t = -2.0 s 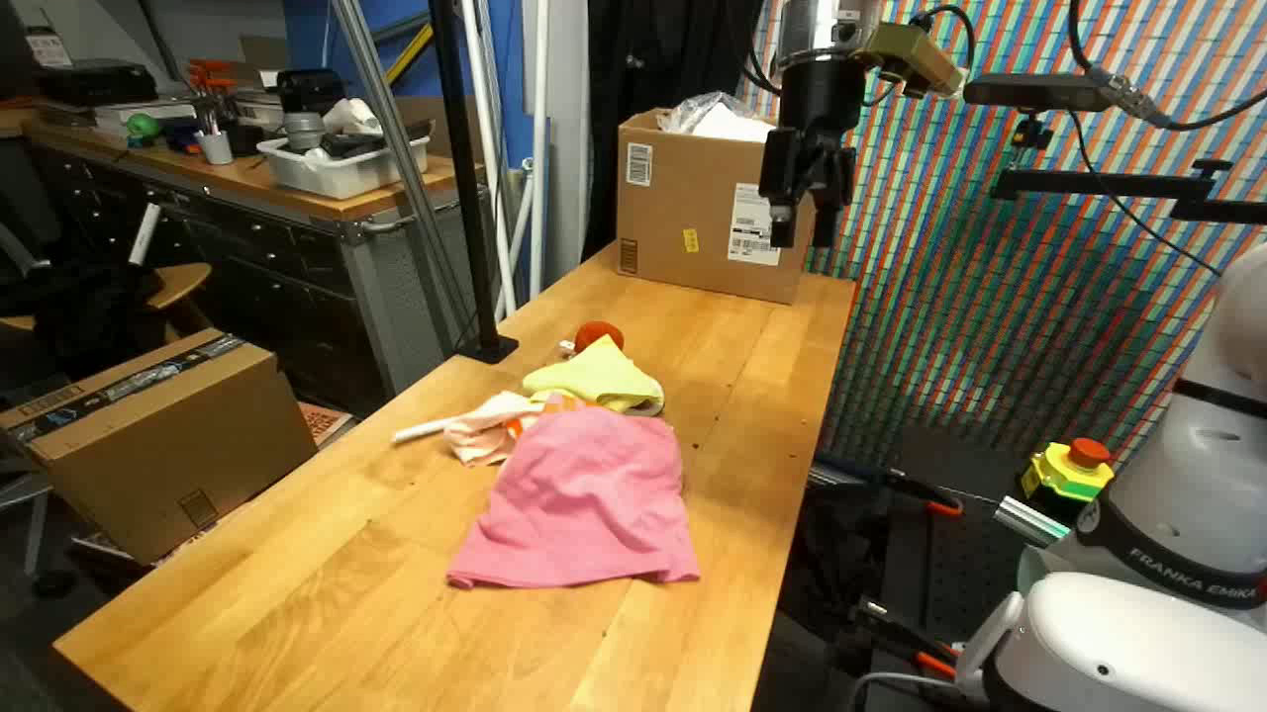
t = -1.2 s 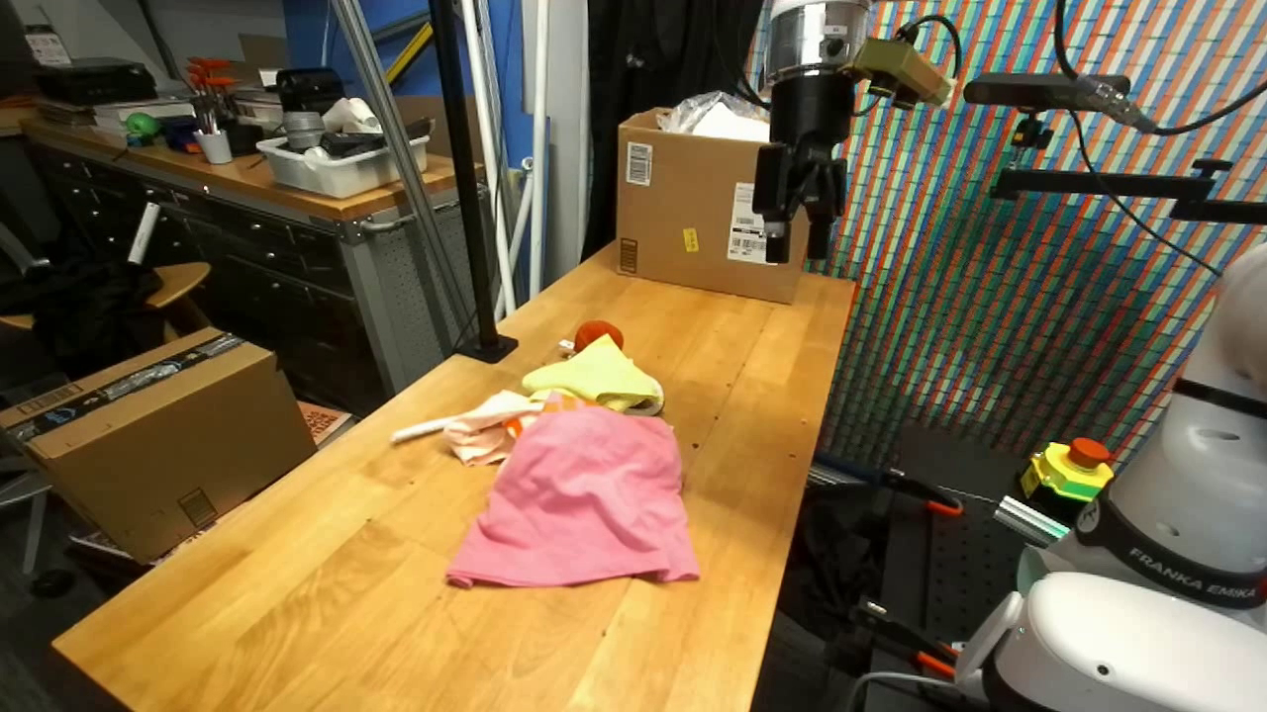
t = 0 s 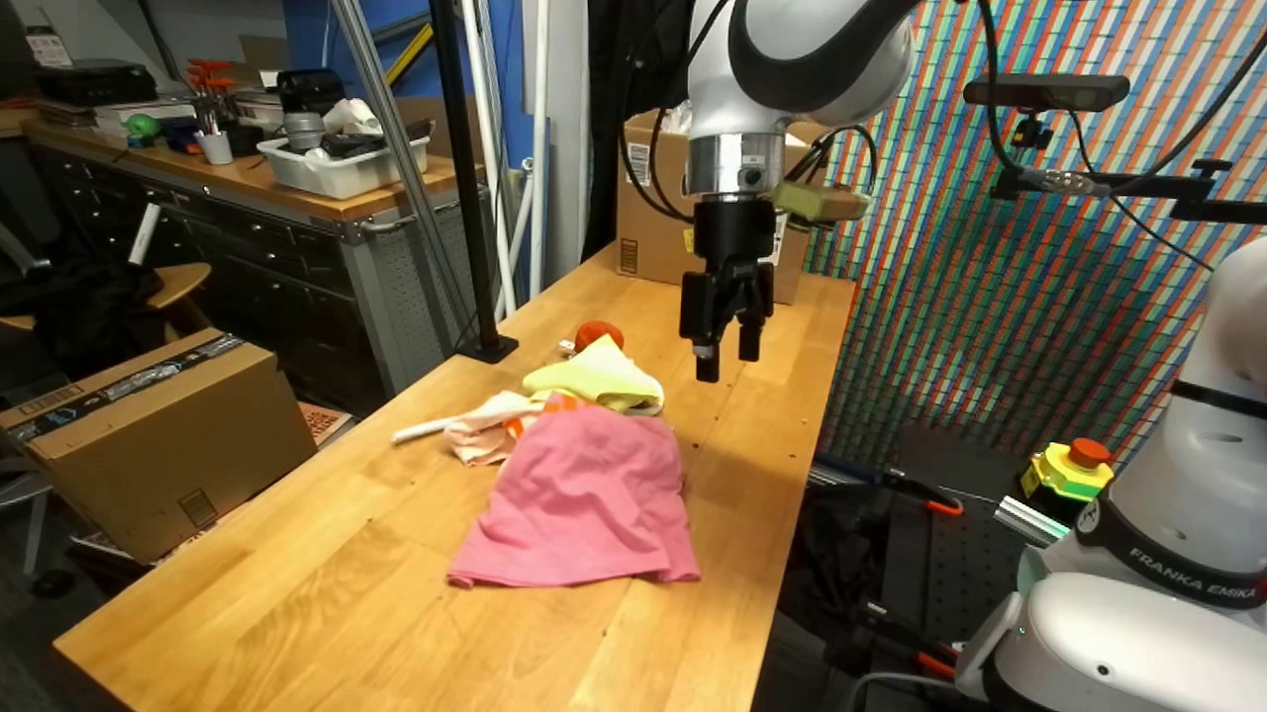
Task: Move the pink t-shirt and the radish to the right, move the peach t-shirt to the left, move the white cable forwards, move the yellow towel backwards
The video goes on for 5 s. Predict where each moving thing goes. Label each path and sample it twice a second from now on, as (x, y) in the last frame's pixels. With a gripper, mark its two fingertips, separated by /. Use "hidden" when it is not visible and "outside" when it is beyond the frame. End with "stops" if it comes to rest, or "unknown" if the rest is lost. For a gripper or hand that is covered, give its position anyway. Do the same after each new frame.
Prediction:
pink t-shirt: (582, 502) (582, 502) (582, 502) (582, 502) (582, 502) (582, 502) (582, 502) (578, 498) (573, 493) (569, 479) (578, 457)
gripper: (748, 358)/(710, 378) (729, 400)/(693, 429) (715, 435)/(678, 470) (690, 468)/(648, 506) (666, 500)/(621, 544) (657, 504)/(610, 548) (652, 516)/(614, 550) (636, 529)/(626, 538) (625, 517)/(620, 521) (612, 463)/(608, 465) (594, 382)/(590, 384)

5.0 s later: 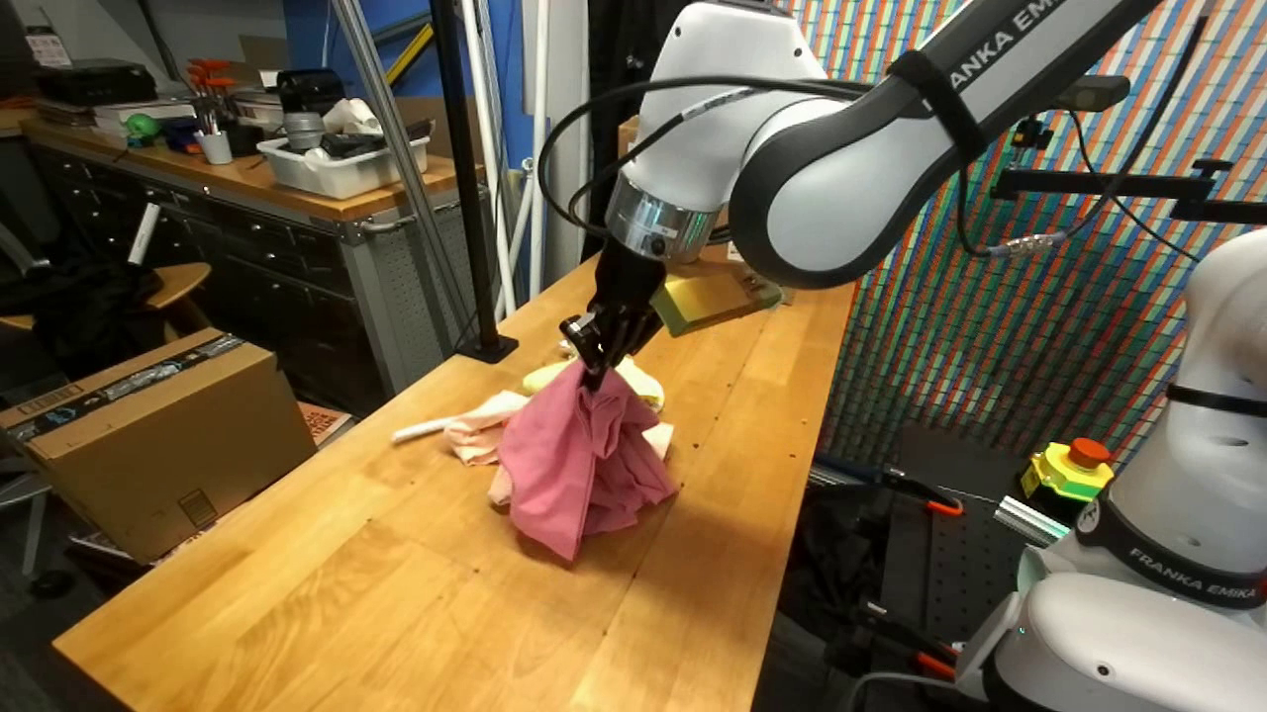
pink t-shirt: (578, 457) (573, 399) (586, 344) (608, 312) (656, 296) (703, 289) (736, 284) (766, 283) (786, 277) (784, 306) (783, 324)
gripper: (594, 382)/(590, 384) (596, 296)/(591, 296) (611, 224)/(606, 223) (643, 202)/(638, 201) (690, 194)/(686, 193) (735, 192)/(730, 190) (770, 192)/(766, 190) (804, 195)/(800, 193) (822, 188)/(819, 186) (818, 187)/(808, 180) (815, 215)/(779, 192)

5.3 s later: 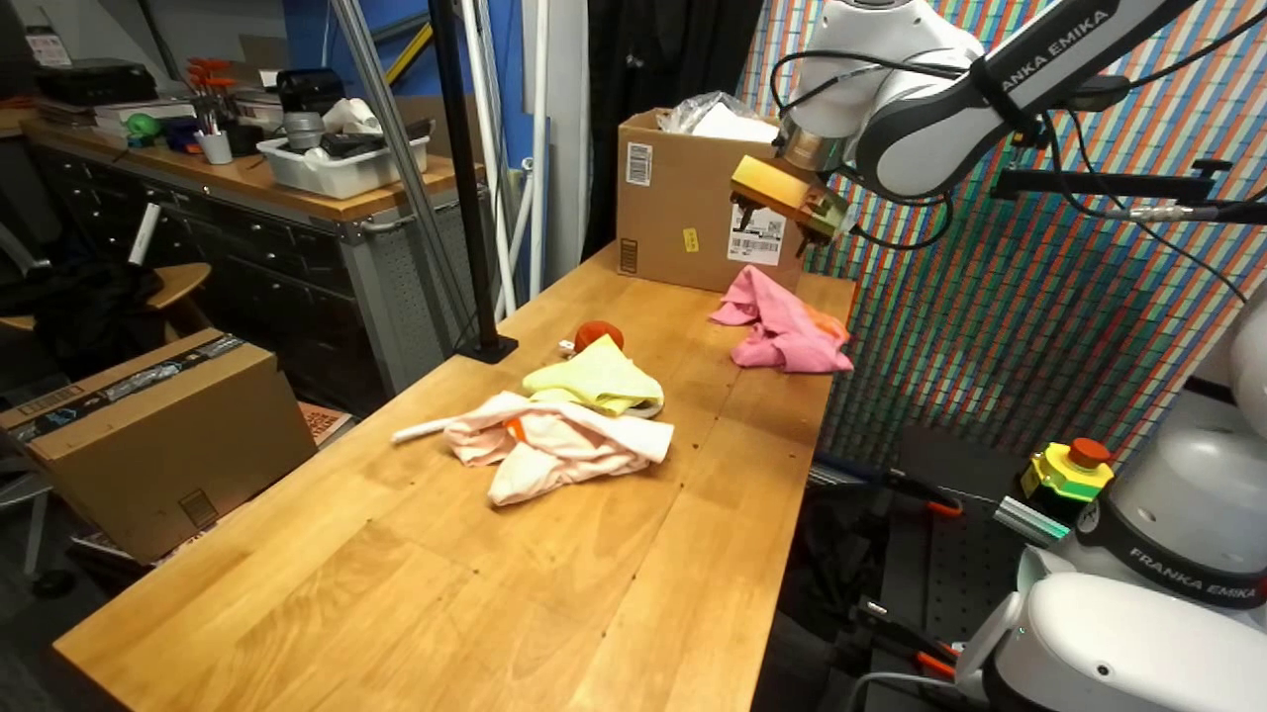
gripper: (795, 252)/(744, 228) (751, 295)/(692, 278) (722, 312)/(660, 308) (677, 326)/(617, 329) (639, 324)/(582, 327) (634, 322)/(578, 325) (639, 336)/(585, 341) (640, 339)/(587, 344) (635, 340)/(583, 346) (624, 339)/(572, 343) (623, 336)/(572, 339)

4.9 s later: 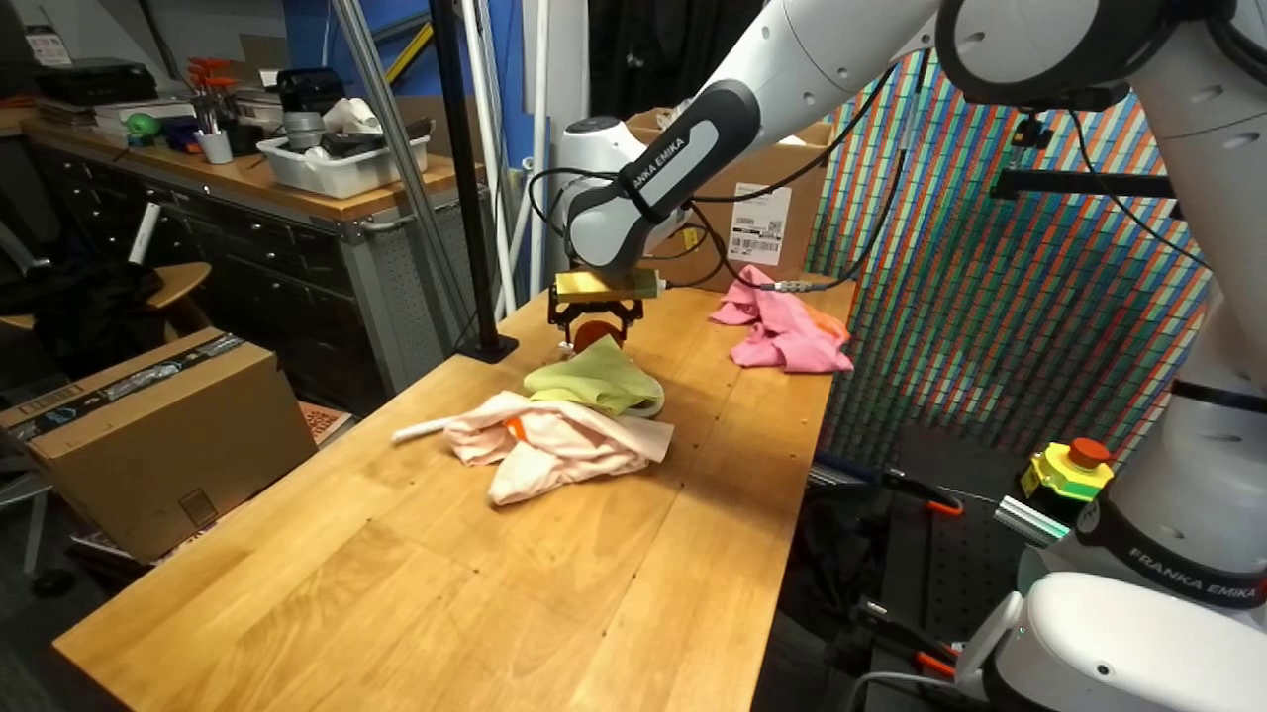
red plush radish with green leaves: (600, 354) (600, 354) (599, 353) (598, 348) (598, 331) (600, 300) (604, 273) (609, 250) (613, 227) (625, 241) (637, 261)
yellow towel: (598, 380) (598, 380) (598, 379) (598, 377) (597, 368) (593, 353) (590, 349) (590, 354) stops
gripper: (622, 336)/(572, 340) (623, 336)/(574, 339) (616, 339)/(582, 342) (606, 340)/(594, 340) (606, 323)/(597, 322) (606, 279)/(598, 278) (610, 241)/(602, 239) (622, 208)/(614, 205) (637, 187)/(630, 183) (646, 183)/(639, 178) (665, 193)/(639, 177)

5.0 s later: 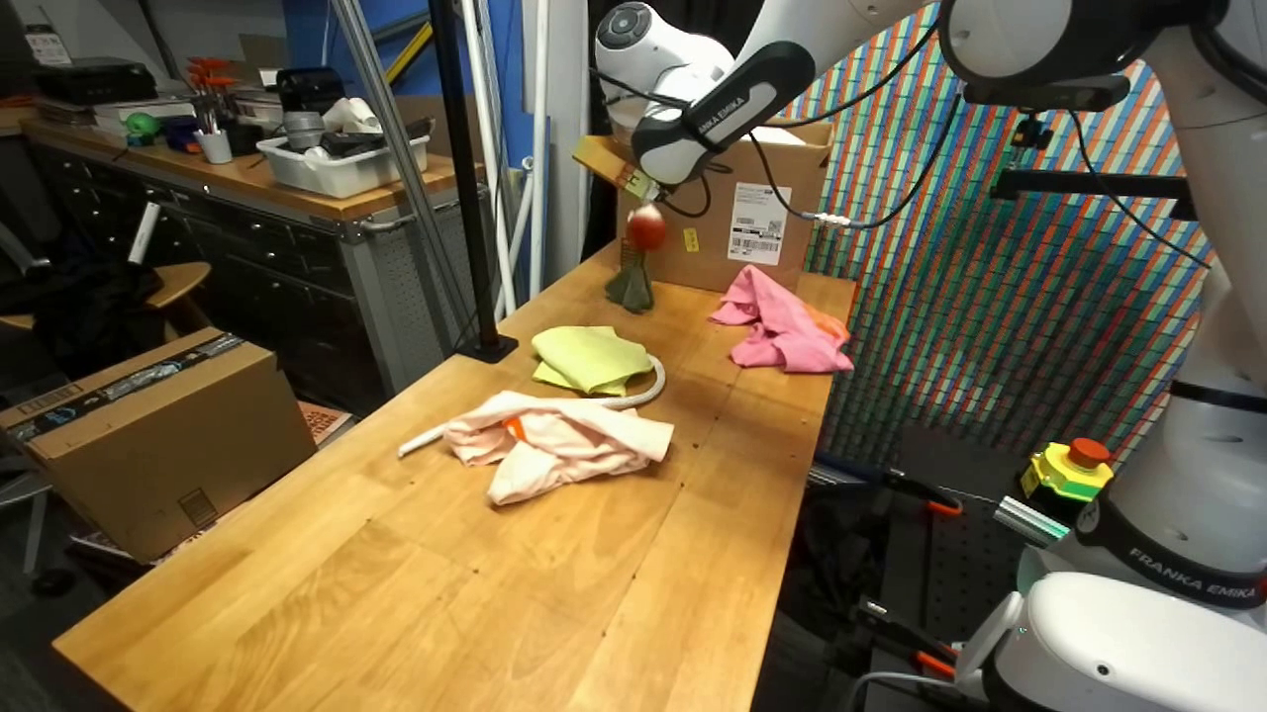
red plush radish with green leaves: (637, 261) (637, 280) (637, 287) (637, 287) (637, 287) (637, 287) hidden hidden hidden hidden hidden
gripper: (665, 193)/(639, 177) (671, 201)/(633, 180) (651, 251)/(606, 238) (646, 296)/(594, 290) (648, 331)/(591, 336) (634, 352)/(582, 371) (608, 386)/(568, 420) (602, 403)/(584, 450) (566, 408)/(547, 455) (557, 401)/(535, 447) (554, 414)/(538, 448)

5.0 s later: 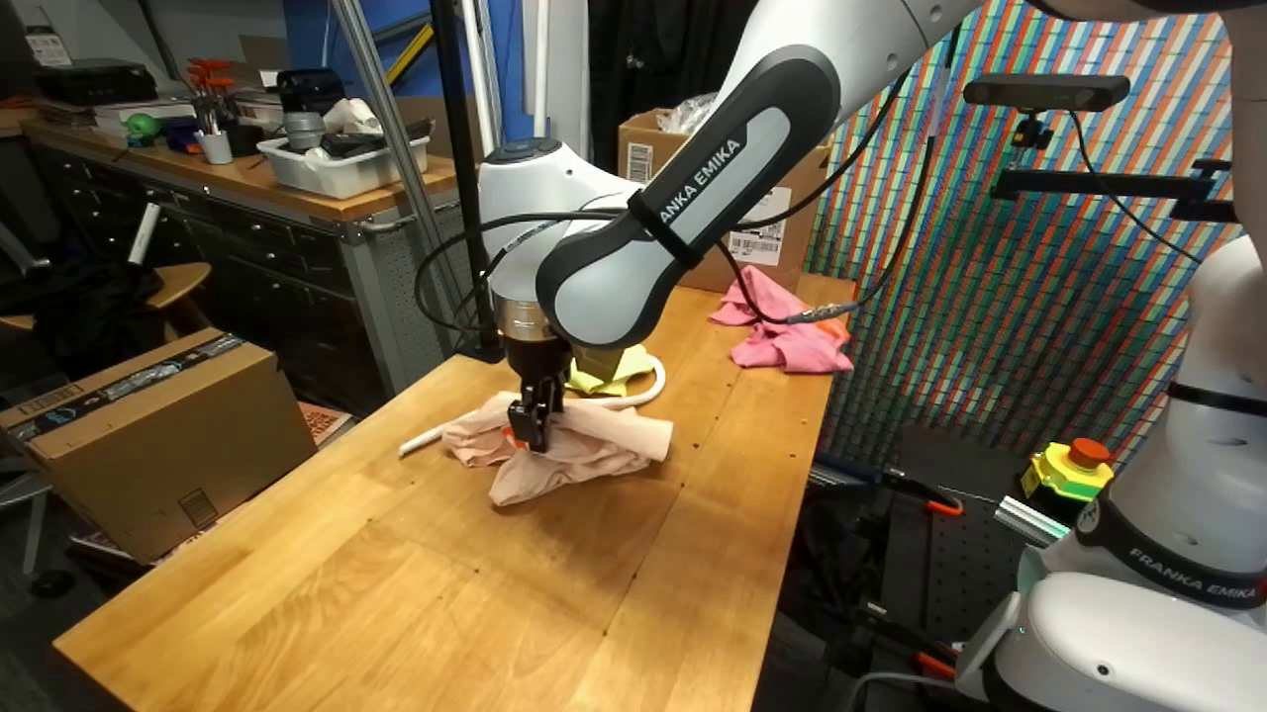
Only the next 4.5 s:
peach t-shirt: (554, 445) (553, 446) (553, 451) (554, 463) (584, 495) (618, 533) (618, 574) (601, 595) (585, 617) (572, 635)
gripper: (554, 414)/(538, 448) (549, 430)/(546, 436) (546, 414)/(544, 418) (549, 402)/(546, 405) (583, 433)/(581, 437) (625, 463)/(623, 466) (609, 513)/(607, 516) (572, 551)/(569, 553) (566, 577)/(561, 579) (598, 590)/(565, 608)

